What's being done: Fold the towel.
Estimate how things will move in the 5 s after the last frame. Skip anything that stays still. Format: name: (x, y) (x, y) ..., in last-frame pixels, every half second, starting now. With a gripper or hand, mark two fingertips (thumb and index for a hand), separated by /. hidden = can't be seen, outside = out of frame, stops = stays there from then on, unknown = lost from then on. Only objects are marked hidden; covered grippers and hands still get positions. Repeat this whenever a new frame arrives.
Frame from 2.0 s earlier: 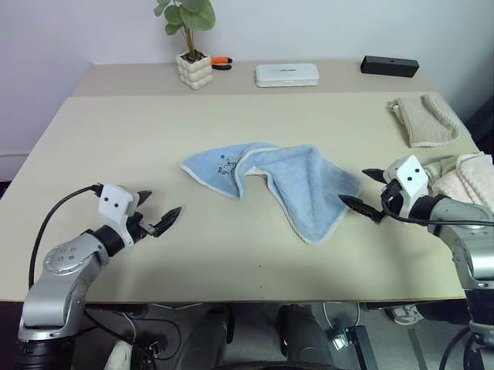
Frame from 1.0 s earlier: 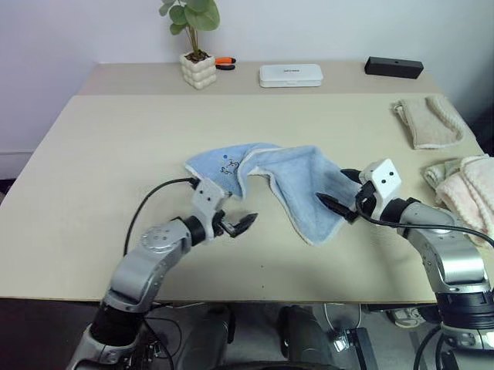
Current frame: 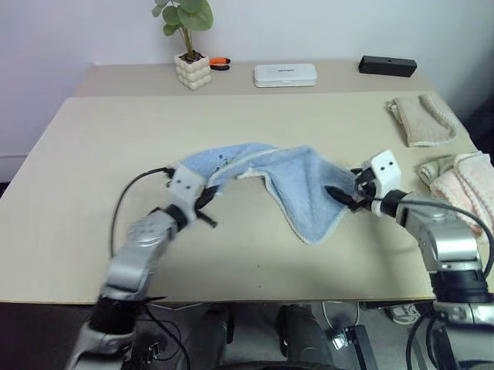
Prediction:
light blue towel: (279, 183) (273, 187) (271, 187) (279, 159) (235, 110) (241, 154) (245, 189) (224, 171) (204, 154) (200, 153) (223, 192)
left gripper: (215, 186)/(219, 185) (188, 194)/(191, 194) (194, 200)/(198, 200) (172, 134)/(175, 136) (117, 118)/(120, 120) (125, 155)/(128, 157) (134, 183)/(137, 186) (135, 183)/(139, 185) (136, 182)/(140, 185) (162, 199)/(165, 202) (178, 246)/(182, 249)
right gripper: (350, 170)/(324, 187) (358, 167)/(333, 179) (331, 168)/(329, 170) (353, 108)/(350, 111) (346, 94)/(343, 97) (346, 139)/(344, 143) (346, 171)/(343, 176) (338, 155)/(332, 165) (330, 140)/(320, 154) (311, 135)/(295, 161) (298, 141)/(282, 169)
human hand: outside outside outside (483, 118)/(482, 125) (458, 99)/(456, 106) (462, 98)/(461, 105) (464, 97)/(463, 104) (458, 99)/(457, 106) (451, 101)/(450, 108) (447, 99)/(444, 107) (438, 95)/(436, 103)

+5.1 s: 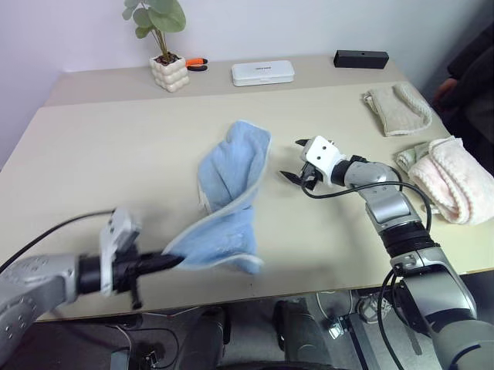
light blue towel: (228, 200) (206, 220) (207, 216) (208, 211) (220, 153) (238, 182) (238, 181) (241, 152) (241, 63) (240, 114) (240, 164)
left gripper: (181, 255)/(185, 258) (151, 265)/(155, 267) (167, 262)/(171, 264) (167, 237)/(171, 239) (133, 119)/(137, 121) (153, 163)/(156, 167) (160, 170)/(163, 175) (145, 140)/(149, 143) (100, 15)/(104, 18) (116, 84)/(120, 87) (133, 154)/(137, 156)
right gripper: (295, 142)/(279, 171) (267, 148)/(259, 177) (249, 153)/(249, 166) (259, 144)/(259, 149) (303, 168)/(303, 171) (298, 196)/(296, 223) (307, 189)/(303, 216) (333, 156)/(332, 161) (381, 16)/(379, 20) (362, 78)/(359, 82) (342, 139)/(340, 145)
human hand: (436, 94)/(434, 102) (443, 97)/(441, 106) (435, 95)/(432, 103) (439, 96)/(436, 104) (428, 100)/(421, 96) (449, 99)/(447, 106) (446, 99)/(443, 106) (442, 99)/(438, 107) outside outside outside

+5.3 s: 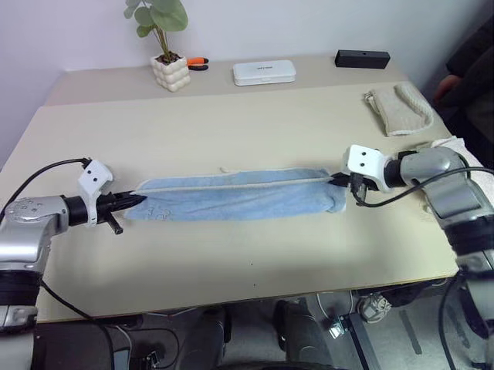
light blue towel: (239, 195) (237, 193) (235, 192) (235, 192) (240, 191) (241, 192) (248, 191) (266, 191) (243, 195) stops
left gripper: (143, 195)/(147, 197) (141, 187)/(147, 193) (123, 175)/(139, 180) (154, 177)/(173, 188) (222, 187)/(237, 210) (235, 195)/(250, 217) (242, 198)/(257, 222) (232, 195)/(247, 218) (205, 186)/(222, 205) (205, 188)/(222, 208) (202, 191)/(220, 209)
right gripper: (330, 176)/(328, 182) (322, 166)/(321, 173) (332, 149)/(324, 166) (340, 163)/(323, 177) (328, 198)/(317, 198) (340, 197)/(334, 200) (354, 189)/(352, 193) (356, 168)/(354, 172) (263, 191)/(257, 198) (276, 170)/(264, 187) (263, 185)/(258, 191)
human hand: (437, 92)/(434, 99) (445, 90)/(443, 98) (451, 89)/(448, 96) (458, 100)/(455, 107) (473, 116)/(471, 124) outside outside outside outside outside outside

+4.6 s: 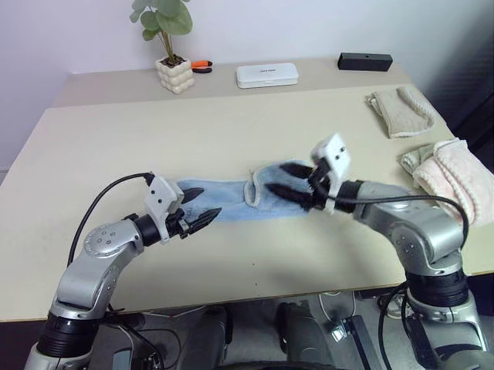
light blue towel: (244, 195) (242, 196) (242, 196) (242, 196) (240, 192) (196, 191) (212, 196) (216, 197) (216, 197) (217, 198) (216, 194)
left gripper: (205, 189)/(222, 208) (201, 192)/(219, 209) (163, 217)/(191, 220) (175, 201)/(181, 201) (173, 191)/(178, 193) (125, 163)/(130, 164) (211, 197)/(215, 199) (192, 166)/(207, 173) (182, 169)/(192, 173) (200, 197)/(208, 200) (196, 200)/(204, 205)
right gripper: (279, 166)/(265, 185) (259, 190)/(256, 192) (274, 157)/(263, 183) (252, 179)/(249, 220) (244, 183)/(239, 227) (248, 186)/(242, 228) (262, 188)/(254, 227) (272, 182)/(264, 213) (260, 181)/(254, 194) (239, 196)/(235, 200) (238, 189)/(234, 192)

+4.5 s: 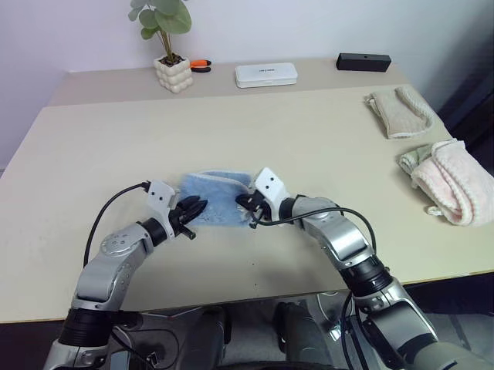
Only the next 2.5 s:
light blue towel: (217, 198) (216, 194) (216, 189) (274, 145) (374, 168) (377, 171)
left gripper: (200, 197)/(208, 200) (196, 200)/(204, 205) (192, 204)/(201, 210) (196, 203)/(205, 209) (221, 195)/(228, 202) (215, 190)/(222, 197)
right gripper: (239, 196)/(235, 200) (238, 189)/(234, 192) (236, 182)/(233, 185) (289, 137)/(287, 140) (389, 182)/(387, 187) (420, 156)/(417, 161)

